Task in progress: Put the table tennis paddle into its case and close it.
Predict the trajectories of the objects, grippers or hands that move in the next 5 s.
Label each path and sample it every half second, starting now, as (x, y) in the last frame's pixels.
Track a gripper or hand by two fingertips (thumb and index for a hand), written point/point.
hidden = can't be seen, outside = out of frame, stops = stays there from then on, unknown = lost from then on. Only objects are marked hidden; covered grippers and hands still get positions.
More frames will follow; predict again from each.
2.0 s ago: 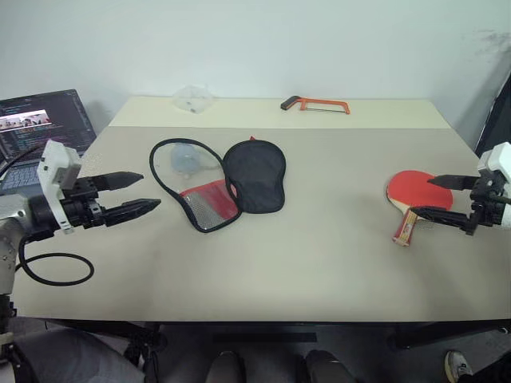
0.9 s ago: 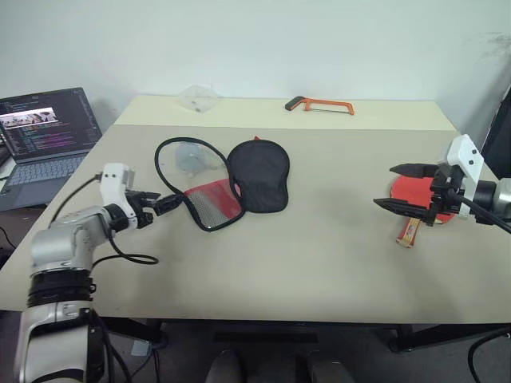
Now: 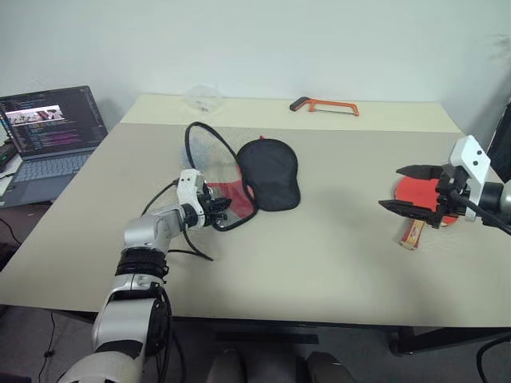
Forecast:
red and black paddle case: (242, 177) (281, 188) (304, 199) (287, 180) (280, 181) (276, 182) (278, 182) (286, 182) (293, 183) stops
blue and white plush keychain: (196, 156) (213, 160) (232, 164) (231, 163) (228, 163) (225, 163) (227, 162) (234, 162) (240, 161) stops
left gripper: (227, 201)/(232, 201) (266, 213)/(271, 214) (284, 227)/(290, 229) (261, 203)/(267, 204) (242, 200)/(253, 209) (213, 199)/(226, 212) (217, 204)/(230, 218) (218, 203)/(231, 216) (220, 203)/(233, 216) (219, 198)/(232, 213) (223, 195)/(234, 210)
right gripper: (395, 171)/(378, 202) (402, 172)/(383, 203) (403, 174)/(385, 205) (396, 172)/(377, 200) (370, 177)/(345, 191) (346, 186)/(324, 195) (336, 191)/(321, 196) (343, 194)/(335, 197) (347, 195)/(343, 197) (380, 190)/(365, 193) (418, 200)/(399, 203)

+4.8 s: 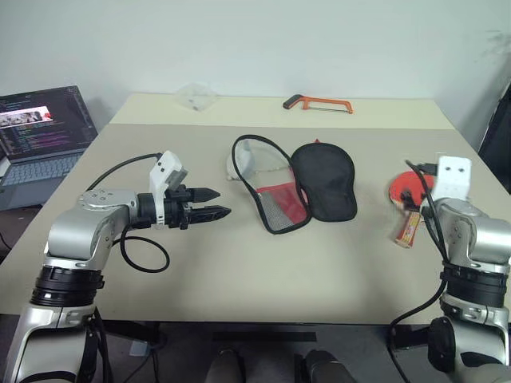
red and black paddle case: (294, 184) (291, 184) (290, 183) (288, 183) (289, 183) (288, 183) (288, 183) (291, 182) (294, 182) (314, 177) (326, 177)
red table tennis paddle: (418, 202) (416, 201) (374, 175) (331, 148) (322, 164) (319, 170) (317, 170) (321, 170) (325, 171) stops
left gripper: (220, 194)/(232, 210) (228, 195)/(238, 211) (226, 197)/(237, 213) (225, 199)/(236, 215) (225, 202)/(236, 218) (225, 203)/(236, 219) (224, 204)/(236, 219) (227, 201)/(239, 216) (231, 198)/(243, 207) (270, 172)/(282, 175) (287, 156)/(299, 159)
right gripper: (423, 190)/(402, 192) (410, 216)/(394, 218) (374, 194)/(362, 195) (339, 172)/(330, 173) (331, 185)/(321, 187) (329, 191)/(318, 192) (327, 191)/(317, 192) (347, 190)/(330, 206) (355, 188)/(336, 215) (360, 175)/(339, 204) (382, 161)/(355, 179)

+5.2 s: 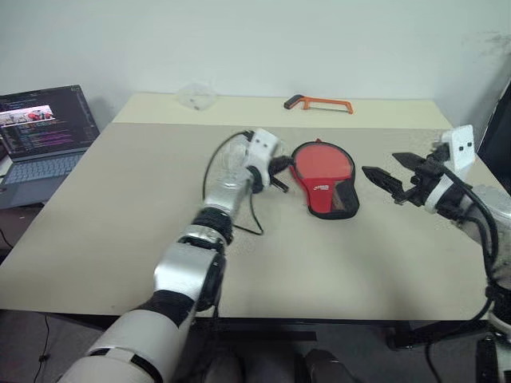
red and black paddle case: (325, 179) (326, 179) (321, 179) (317, 178) (314, 177) (307, 195) (306, 231) (305, 252) (305, 256) (306, 256) (310, 257)
red table tennis paddle: (325, 172) (327, 172) (321, 172) (317, 171) (314, 171) (306, 188) (305, 221) (304, 239) (304, 243) (306, 243) (310, 243)
blue and white plush keychain: (243, 160) (244, 160) (240, 160) (236, 161) (234, 161) (232, 162) (240, 168) (245, 180) (247, 183) (251, 181) (256, 182)
left gripper: (282, 156)/(294, 160) (234, 160)/(252, 184) (232, 175)/(251, 199) (235, 178)/(254, 203) (238, 181)/(256, 206) (239, 185)/(256, 210) (237, 207)/(248, 235) (237, 208)/(246, 237) (237, 200)/(248, 227) (236, 176)/(254, 199) (240, 174)/(258, 195)
right gripper: (392, 155)/(362, 168) (359, 192)/(354, 195) (336, 196)/(335, 203) (332, 197)/(331, 203) (329, 198)/(328, 203) (318, 226)/(317, 231) (321, 271)/(320, 277) (320, 298)/(319, 304) (318, 278)/(311, 286) (317, 217)/(294, 230) (307, 207)/(284, 221)

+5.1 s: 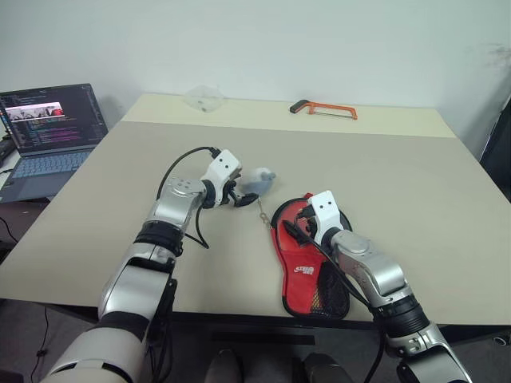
blue and white plush keychain: (257, 182) (259, 182) (271, 176) (291, 166) (323, 176) (347, 190) (348, 195) (337, 188) (328, 180) stops
white VR controller: hidden hidden hidden (14, 133) (28, 162) (36, 192) (23, 187) (5, 182) hidden hidden hidden
left gripper: (241, 175)/(259, 195) (248, 176)/(259, 194) (266, 173)/(271, 183) (288, 165)/(292, 173) (318, 173)/(320, 181) (340, 184)/(342, 192) (341, 184)/(343, 201) (322, 169)/(330, 196) (292, 155)/(305, 178) (287, 167)/(300, 190) (302, 201)/(316, 223)
right gripper: (305, 208)/(283, 222) (304, 208)/(282, 222) (305, 210)/(283, 224) (302, 216)/(280, 231) (301, 219)/(280, 233) (300, 221)/(279, 235) (298, 222)/(277, 236) (297, 222)/(274, 237) (309, 214)/(288, 234) (341, 179)/(319, 199) (353, 152)/(327, 160)
human hand: outside outside outside (22, 157)/(23, 117) (34, 185)/(47, 150) (41, 214)/(62, 185) (29, 195)/(63, 167) (14, 162)/(46, 158) outside outside outside

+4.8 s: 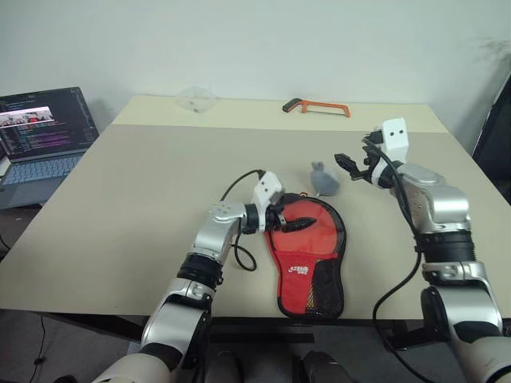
red and black paddle case: (307, 256) (307, 256) (308, 256) (308, 256) (309, 257) (309, 257) (313, 258) (317, 259) stops
red table tennis paddle: (306, 243) (306, 243) (307, 243) (307, 243) (308, 243) (308, 243) (312, 245) (315, 246) stops
blue and white plush keychain: (325, 180) (324, 180) (326, 178) (326, 174) (329, 172) (333, 170) (358, 197) (383, 230) (384, 327) (374, 305) (376, 295)
left gripper: (303, 197)/(317, 219) (300, 207)/(316, 227) (301, 210)/(318, 230) (303, 211)/(320, 231) (307, 213)/(324, 233) (310, 215)/(327, 235) (314, 216)/(331, 236) (317, 217)/(333, 238) (327, 220)/(343, 241) (323, 220)/(339, 243) (278, 195)/(286, 226)
right gripper: (362, 147)/(335, 156) (340, 161)/(315, 168) (332, 151)/(308, 155) (324, 158)/(303, 167) (325, 163)/(312, 171) (328, 165)/(322, 171) (357, 193)/(353, 200) (385, 227)/(382, 236) (390, 323)/(390, 338) (383, 298)/(382, 315) (391, 268)/(389, 309)

